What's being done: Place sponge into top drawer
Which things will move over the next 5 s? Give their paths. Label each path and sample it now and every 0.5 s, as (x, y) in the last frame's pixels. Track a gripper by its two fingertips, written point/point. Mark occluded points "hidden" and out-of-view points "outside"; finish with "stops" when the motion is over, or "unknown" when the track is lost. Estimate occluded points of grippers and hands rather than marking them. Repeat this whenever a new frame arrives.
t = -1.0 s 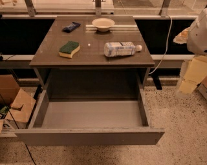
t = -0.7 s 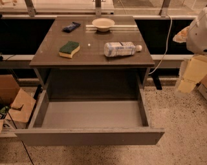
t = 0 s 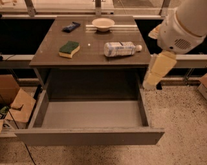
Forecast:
robot gripper: (147, 87)/(149, 35) (125, 80)/(131, 35) (114, 75)/(120, 36) (107, 73)/(114, 37) (98, 67)/(109, 36) (89, 61)/(102, 35) (82, 59)/(95, 35) (75, 57)/(88, 35) (70, 56)/(82, 36) (63, 57)/(73, 40) (60, 56)/(66, 46)

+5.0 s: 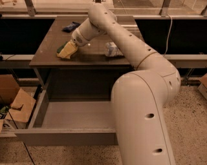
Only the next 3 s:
green and yellow sponge: (67, 50) (70, 48) (76, 56) (83, 70) (89, 81) (92, 92) (96, 103)
robot gripper: (60, 56)/(66, 46) (64, 54)/(69, 45) (71, 63)/(75, 53) (78, 77)/(83, 66) (83, 88)/(88, 78) (87, 98)/(91, 89) (91, 108)/(95, 100)

